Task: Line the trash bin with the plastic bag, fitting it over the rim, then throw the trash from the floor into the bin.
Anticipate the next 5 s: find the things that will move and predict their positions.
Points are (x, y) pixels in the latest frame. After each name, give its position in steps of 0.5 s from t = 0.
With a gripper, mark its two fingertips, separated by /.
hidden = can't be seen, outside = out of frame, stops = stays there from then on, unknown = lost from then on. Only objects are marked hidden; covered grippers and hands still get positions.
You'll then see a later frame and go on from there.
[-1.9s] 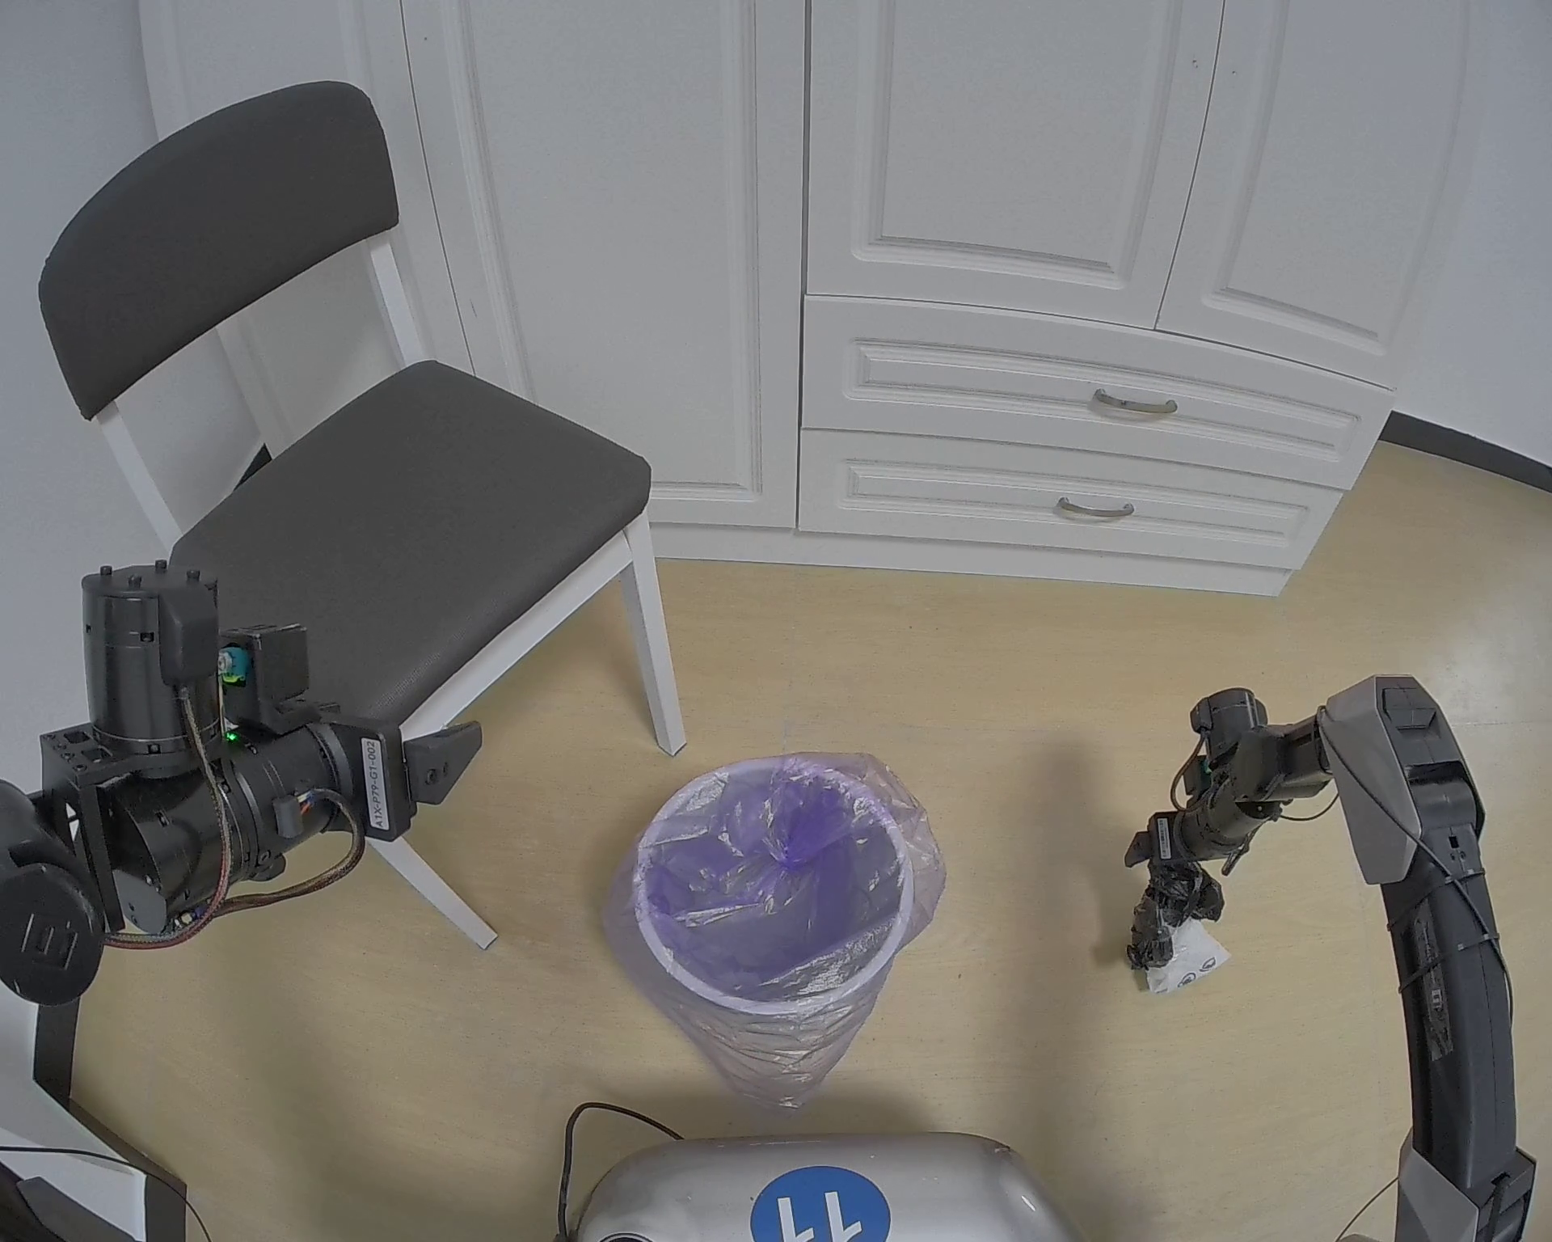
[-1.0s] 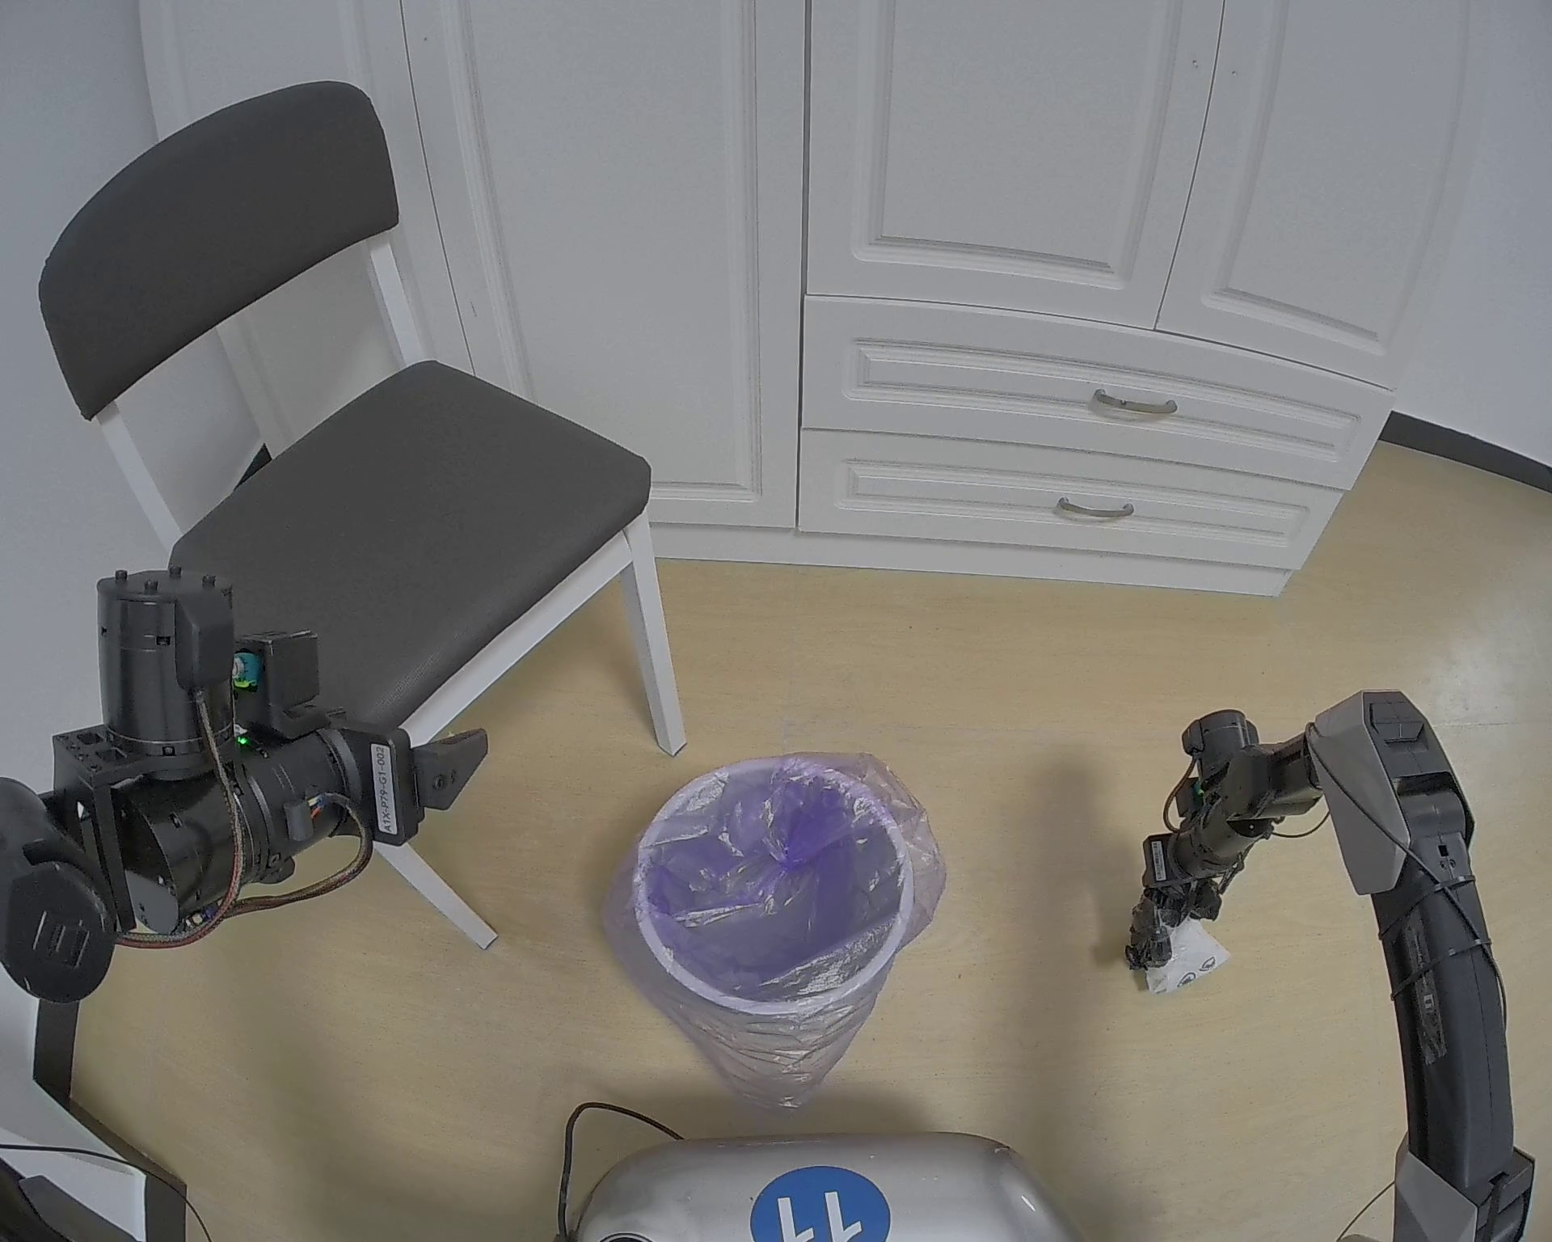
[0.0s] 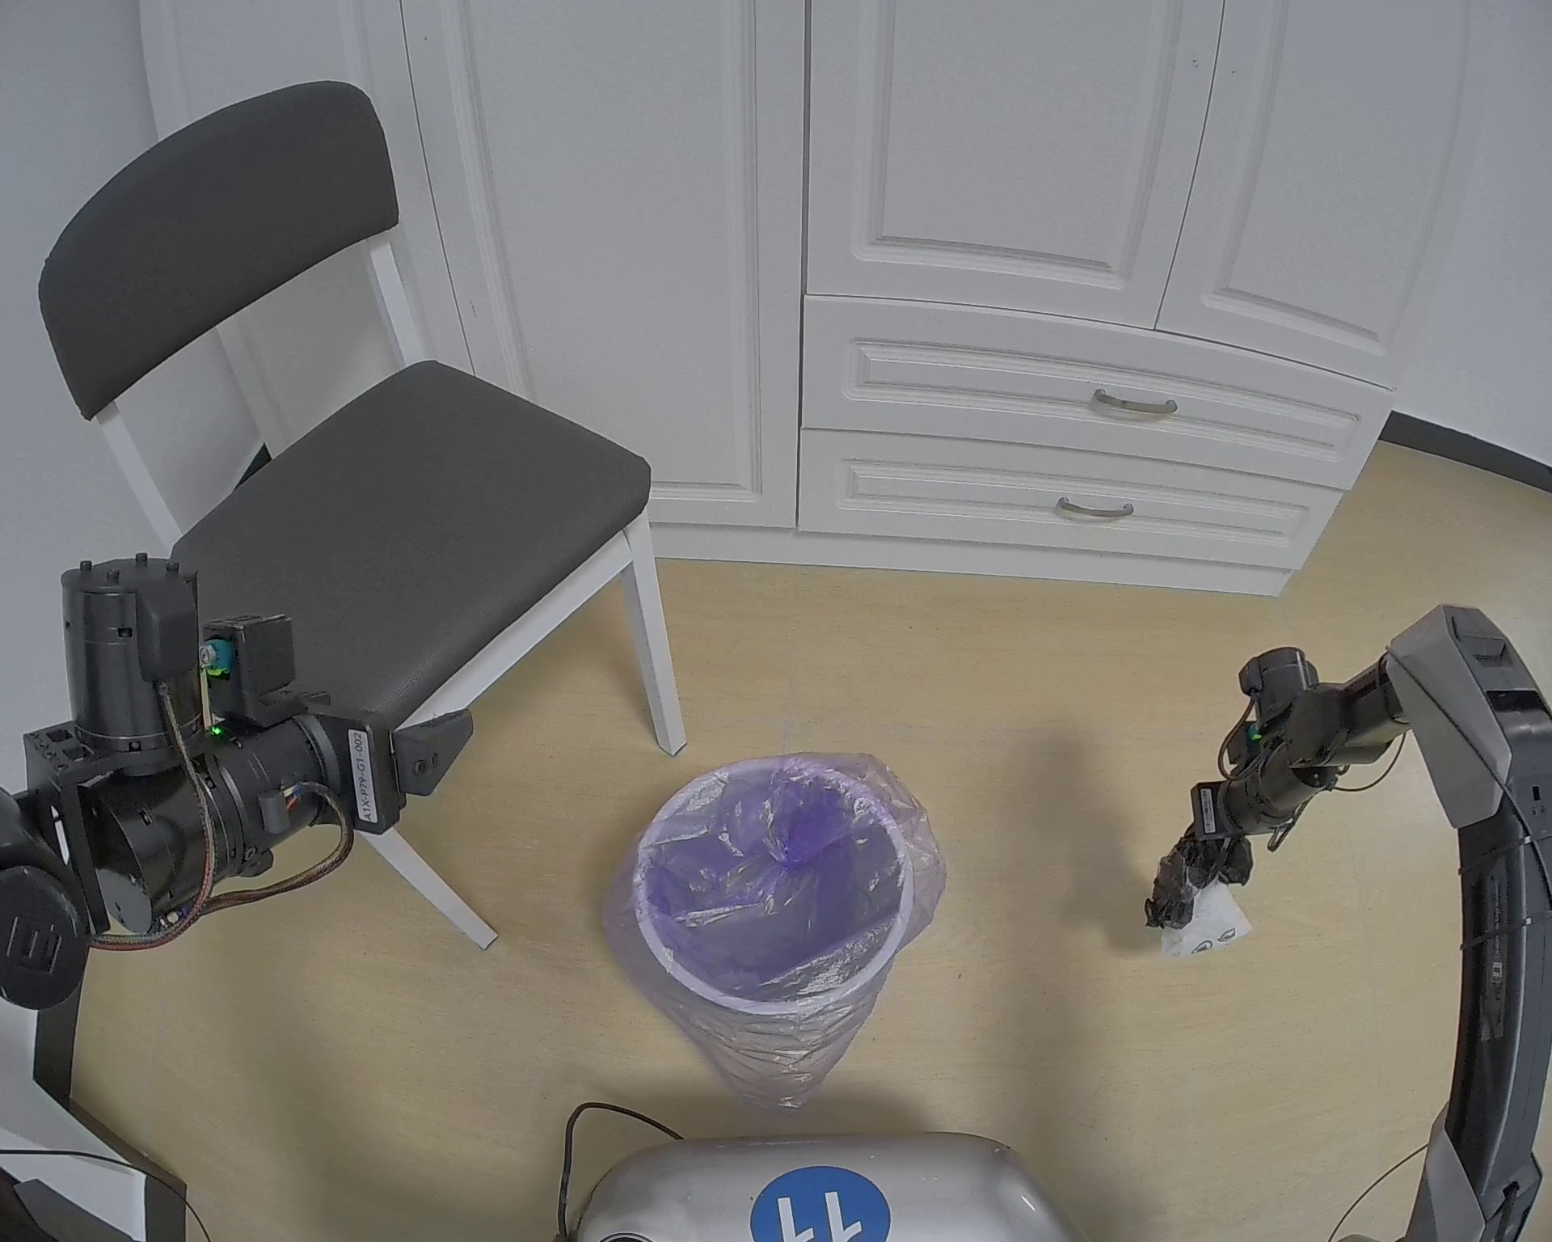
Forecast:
crumpled black and white plastic wrapper: (1196, 900) (1214, 832) (1217, 757) (1169, 682) (1074, 629) (900, 631) (822, 716) (778, 784) (768, 823) (776, 885) (766, 903)
robot's left gripper: (326, 700)/(461, 718) (319, 692)/(455, 708) (312, 683)/(448, 698) (305, 675)/(442, 689) (299, 666)/(435, 679) (286, 639)/(423, 648) (284, 631)/(422, 643) (288, 634)/(425, 647) (286, 621)/(424, 632) stops
robot's right gripper: (1206, 837)/(1211, 837) (1234, 761)/(1239, 759) (1265, 685)/(1271, 683) (1256, 604)/(1263, 602) (1127, 574)/(1135, 573) (952, 594)/(961, 593) (860, 678)/(868, 677) (817, 730)/(825, 731) (786, 766)/(793, 768) (795, 825)/(801, 828) (793, 877)/(799, 878)

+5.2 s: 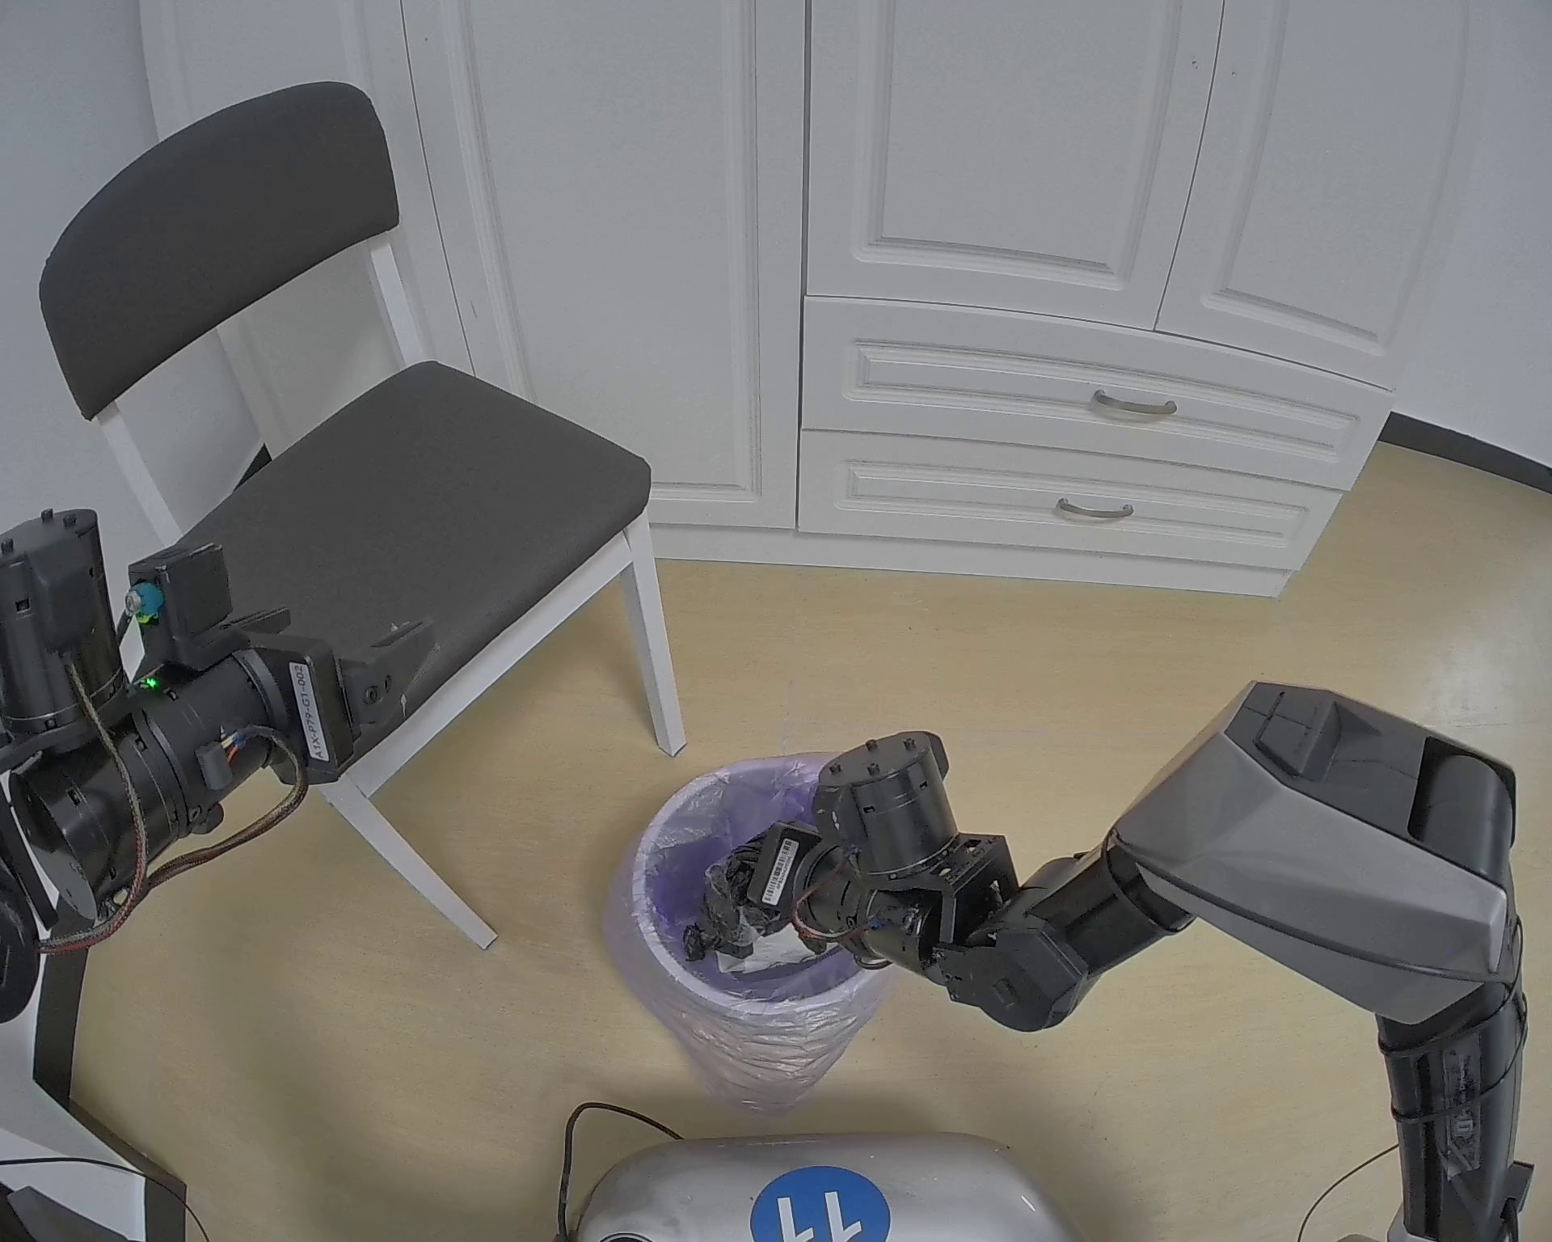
crumpled black and white plastic wrapper: (761, 910) (774, 934) (752, 876) (742, 851) (747, 874) (755, 891) (764, 906) (769, 914) (756, 893) (747, 857) (760, 872)
robot's right gripper: (777, 856)/(783, 858) (777, 883)/(783, 885) (765, 804)/(771, 806) (773, 811)/(778, 813) (762, 799)/(769, 800) (768, 842)/(775, 843) (775, 858)/(781, 859) (782, 876)/(788, 877) (772, 851)/(778, 852) (772, 821)/(778, 823) (782, 825)/(789, 826)

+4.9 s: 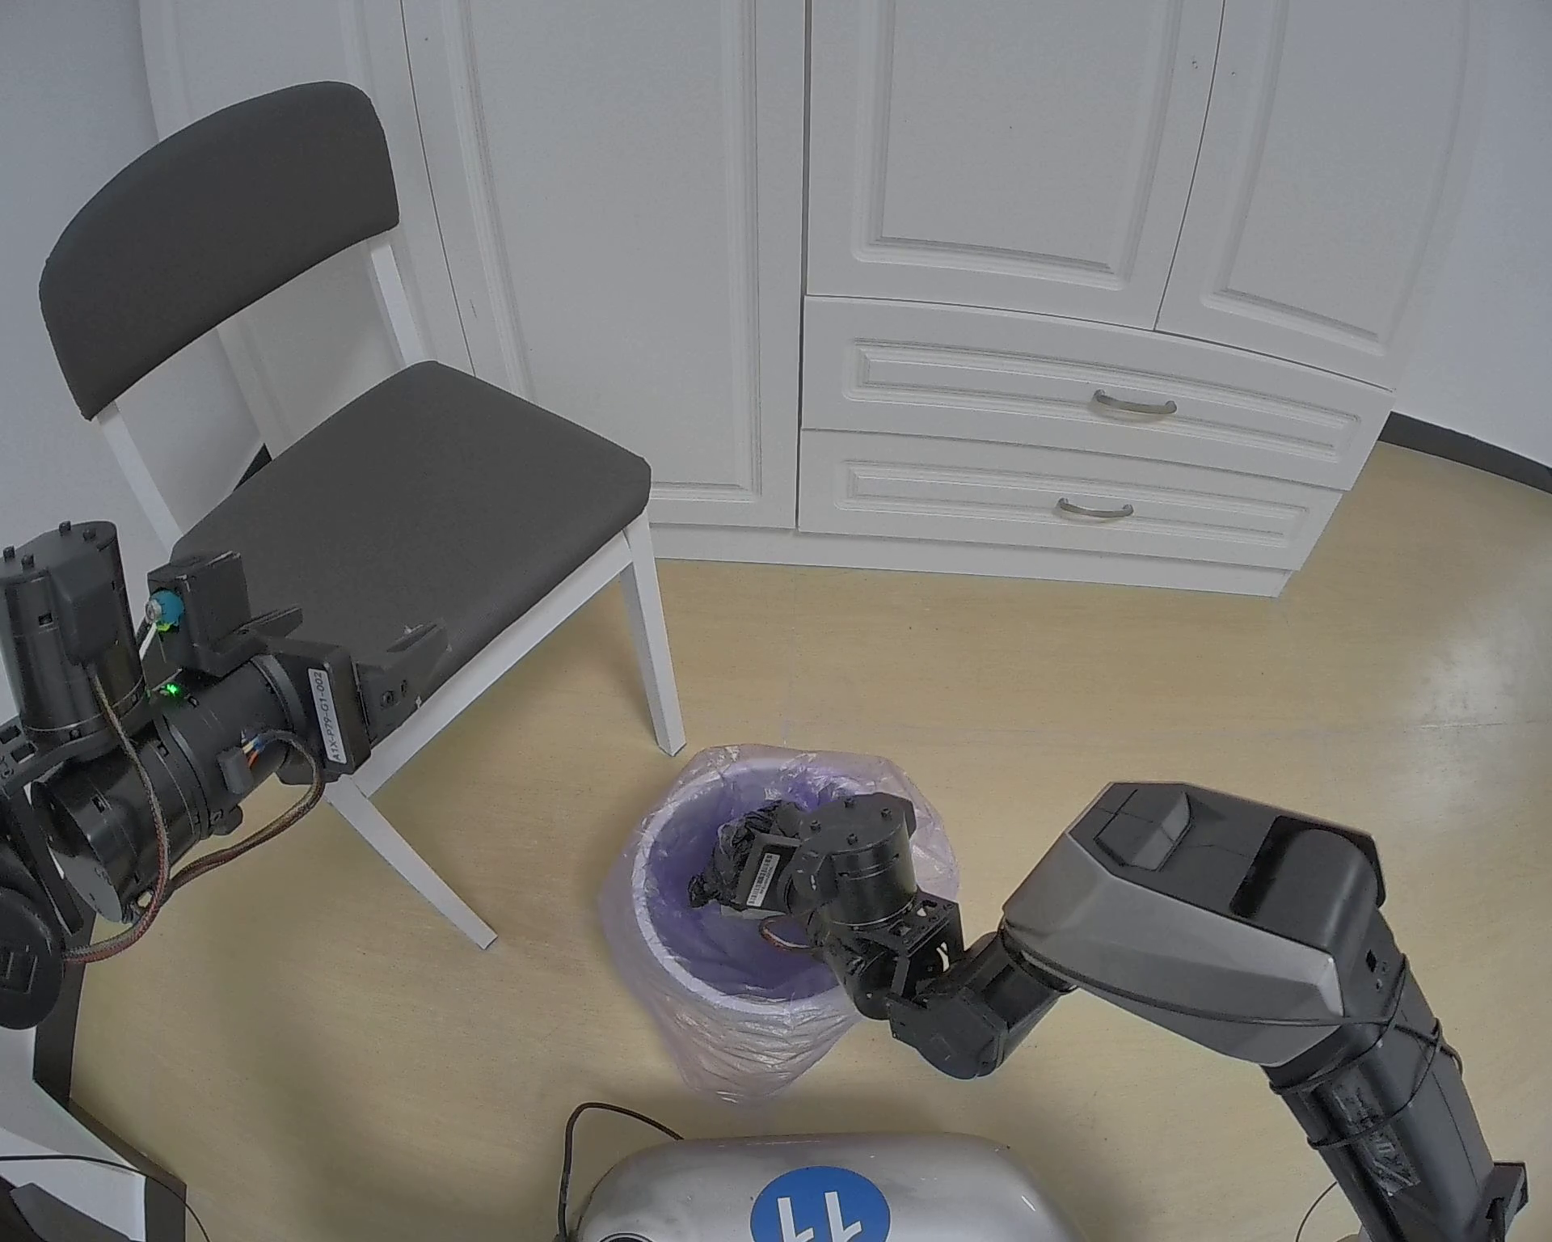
crumpled black and white plastic wrapper: (759, 868) (761, 885) (766, 895) (773, 902) (777, 907) (772, 907) (771, 912) stops
robot's left gripper: (297, 616)/(435, 629) (297, 615)/(435, 628) (299, 617)/(437, 630) (300, 618)/(438, 632) (300, 618)/(438, 632) (299, 618)/(437, 631) (298, 616)/(436, 629) (301, 619)/(439, 633) (311, 627)/(449, 644) (312, 626)/(450, 642) (325, 645)/(463, 665)
robot's right gripper: (781, 828)/(787, 829) (778, 848)/(784, 848) (781, 859)/(788, 860) (781, 862)/(787, 863) (726, 860)/(831, 874) (695, 842)/(805, 856) (673, 846)/(791, 839) (692, 893)/(803, 879) (707, 876)/(812, 899) (725, 790)/(833, 827) (763, 753)/(885, 758)

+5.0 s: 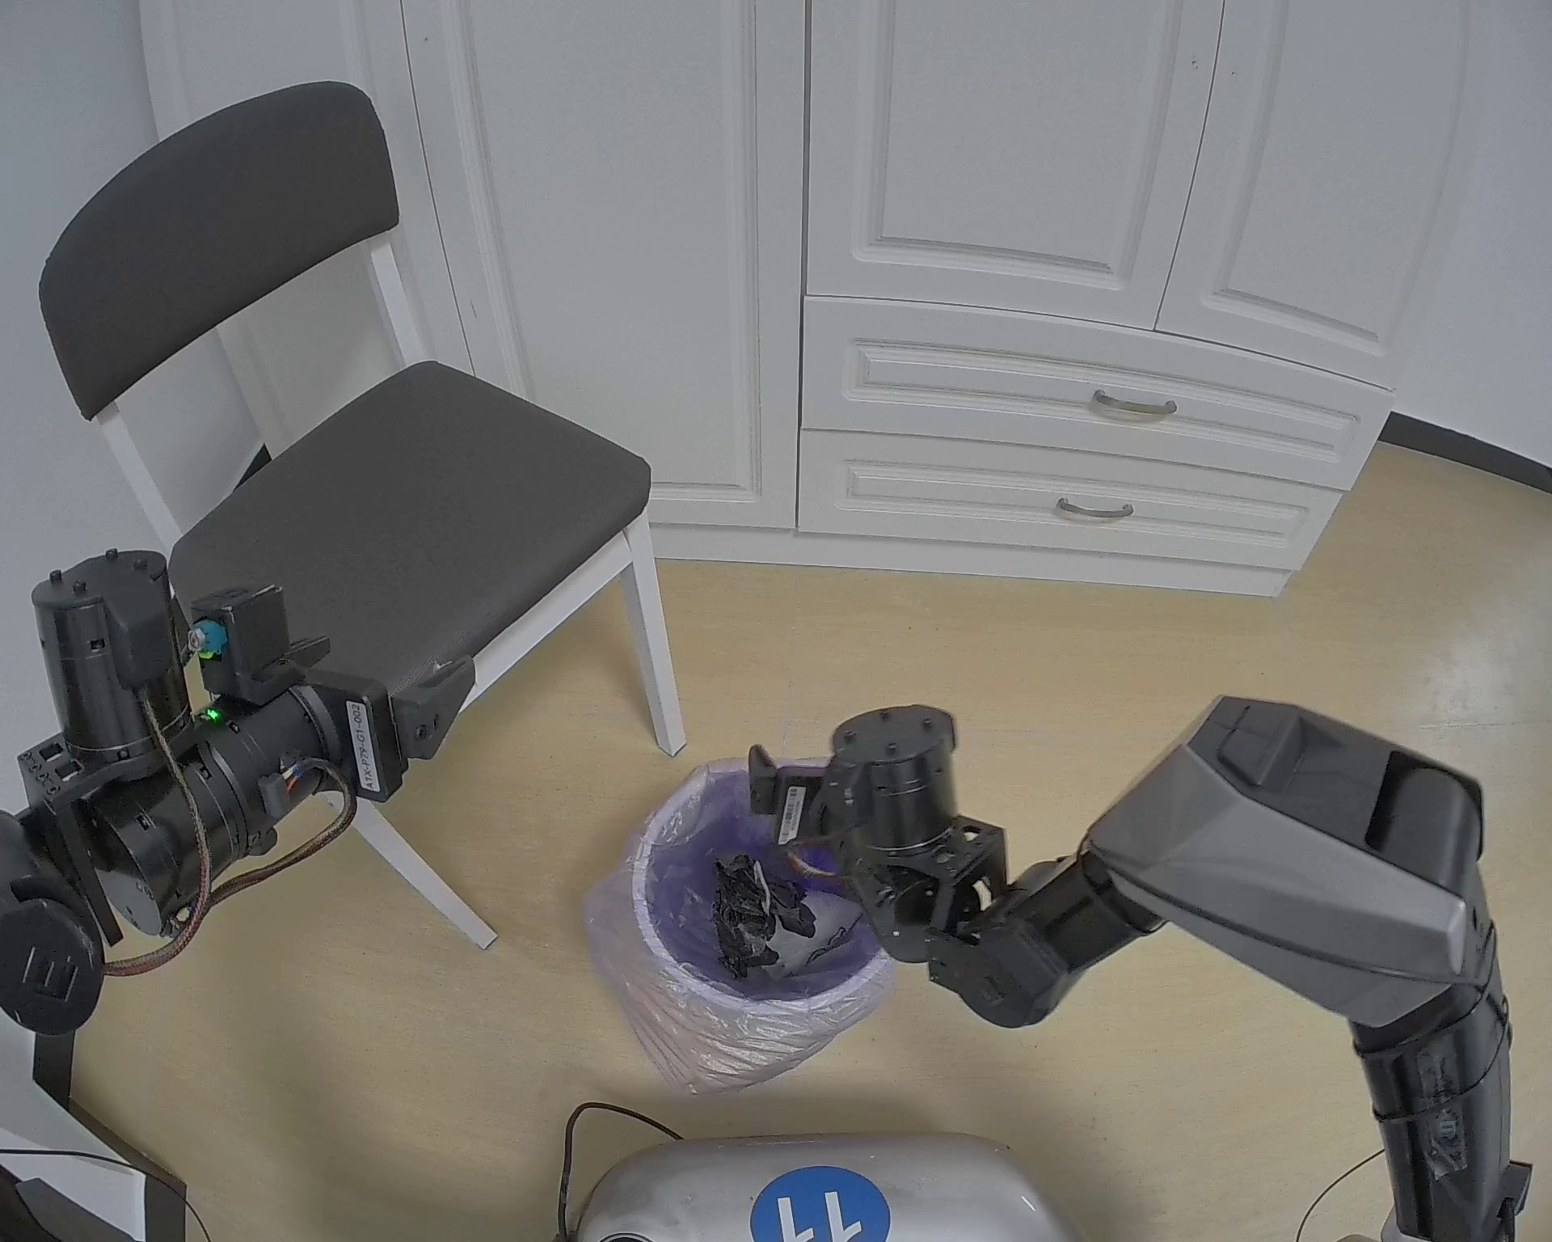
robot's left gripper: (325, 645)/(463, 665) (302, 626)/(436, 644) (251, 559)/(384, 572) (166, 444)/(296, 444) (97, 292)/(222, 265) (37, 322)/(154, 282) outside/(22, 383) outside outside stops
robot's right gripper: (763, 753)/(885, 758) (1040, 707)/(1155, 692) (1171, 666)/(1277, 664) (1209, 522)/(1316, 534) (1273, 354)/(1382, 388) (1374, 352)/(1478, 402) (1550, 450)/outside outside outside stops

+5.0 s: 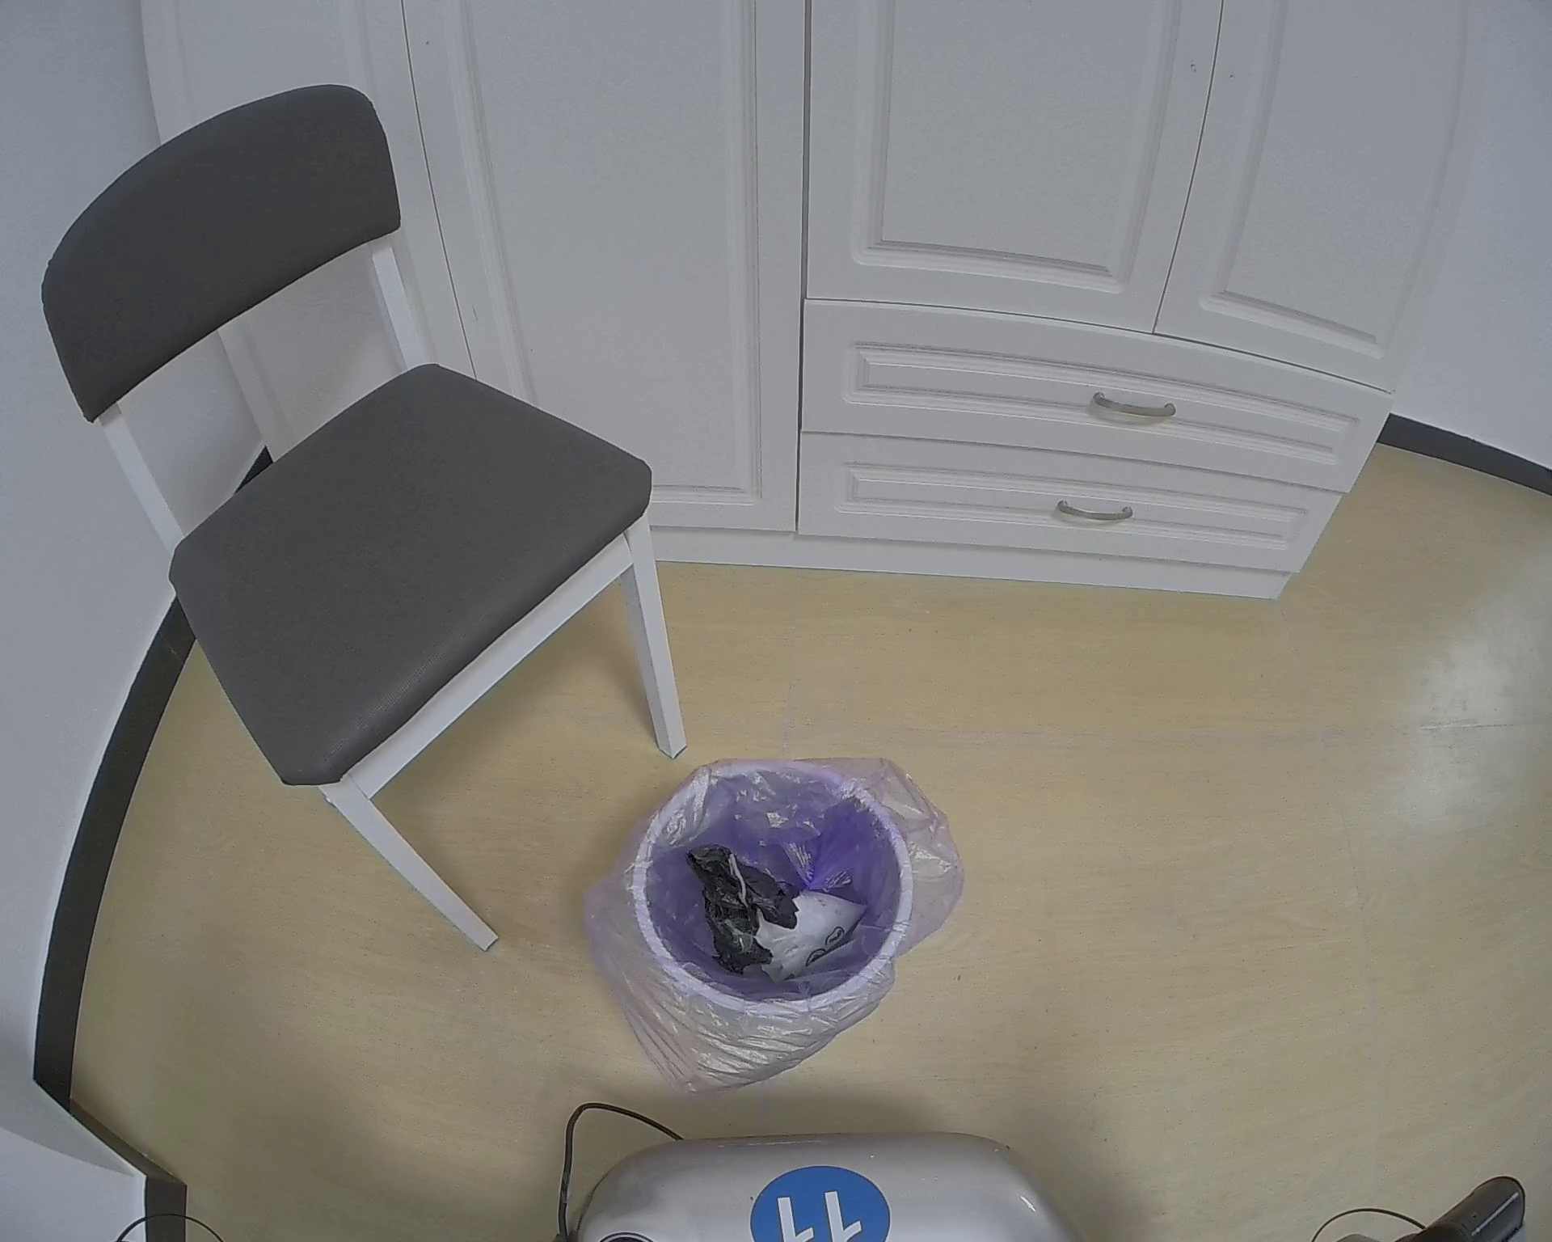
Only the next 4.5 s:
robot's left gripper: outside outside outside (9, 1014)/(120, 1052) (21, 1017)/(134, 1063) (42, 1026)/(149, 1072) (74, 1042)/(189, 1106) stops
robot's right gripper: outside outside outside outside outside outside (1498, 1004)/outside (1473, 1027)/outside (1478, 1022)/outside (1469, 1032)/(1548, 979)

